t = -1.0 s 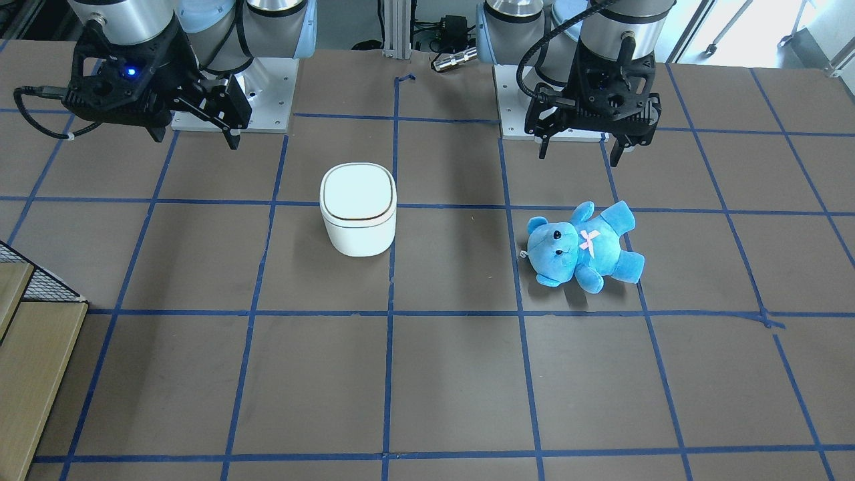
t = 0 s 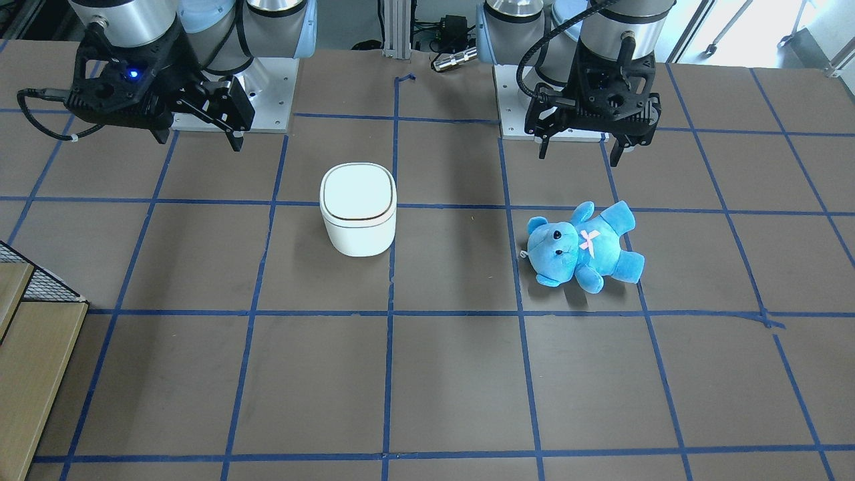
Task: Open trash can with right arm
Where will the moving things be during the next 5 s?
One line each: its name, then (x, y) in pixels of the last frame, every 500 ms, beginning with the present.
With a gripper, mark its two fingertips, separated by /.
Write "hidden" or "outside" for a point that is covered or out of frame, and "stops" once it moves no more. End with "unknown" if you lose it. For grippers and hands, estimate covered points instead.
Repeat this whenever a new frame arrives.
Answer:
robot's right gripper: (236, 146)/(168, 137) (237, 146)/(170, 139) (238, 148)/(171, 141) (243, 151)/(181, 144) (255, 156)/(238, 155) (285, 179)/(285, 179) (313, 190)/(313, 190) (320, 189)/(320, 189) stops

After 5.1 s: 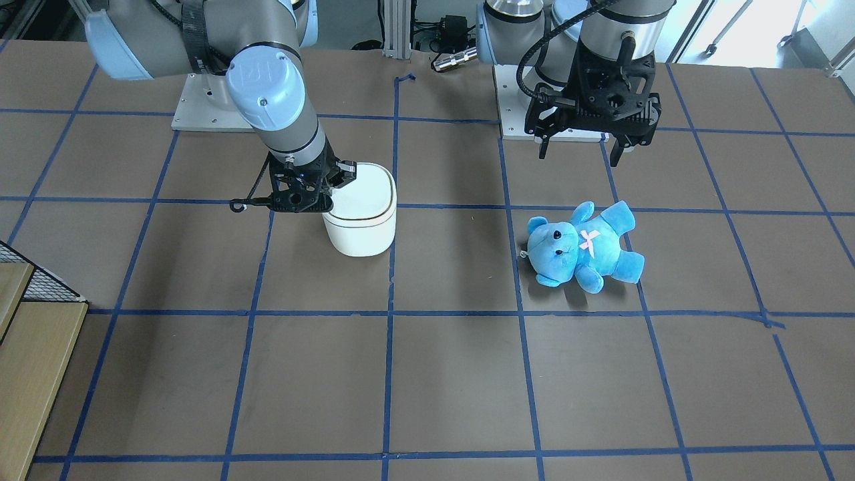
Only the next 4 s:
white trash can lid: (358, 191) (358, 192) (358, 191) (360, 187) (369, 178) stops
robot's right gripper: (326, 190)/(325, 190) (326, 191)/(326, 191) (326, 191)/(326, 191) (328, 184)/(324, 184) (318, 187)/(269, 184) (261, 183)/(198, 178) (221, 160)/(152, 151) (232, 153)/(166, 145) (232, 154)/(165, 146)

